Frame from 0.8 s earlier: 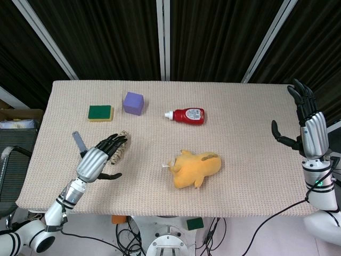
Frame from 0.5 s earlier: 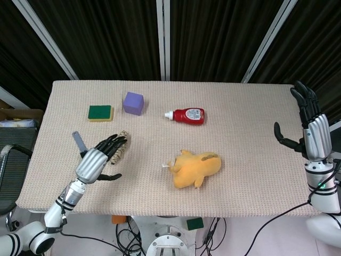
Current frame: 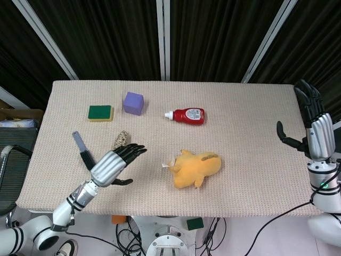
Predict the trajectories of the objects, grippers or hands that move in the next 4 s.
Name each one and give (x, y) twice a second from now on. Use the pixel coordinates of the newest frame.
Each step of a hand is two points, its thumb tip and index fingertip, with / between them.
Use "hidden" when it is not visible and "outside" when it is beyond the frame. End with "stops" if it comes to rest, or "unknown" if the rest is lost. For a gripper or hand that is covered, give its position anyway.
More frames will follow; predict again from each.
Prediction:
left robot hand: (133, 180)/(147, 150) (160, 178)/(174, 160) (170, 174)/(181, 163) (174, 173)/(180, 167) (173, 172)/(186, 160) (172, 172)/(185, 159) (172, 171)/(178, 165) (171, 171)/(176, 165) (148, 159)/(160, 134)
right robot hand: (279, 122)/(295, 87) (287, 121)/(305, 88) (290, 122)/(307, 89) (292, 121)/(310, 88) (292, 121)/(310, 88) (292, 121)/(310, 89) (292, 121)/(310, 89) (293, 121)/(311, 89) (290, 129)/(305, 97)

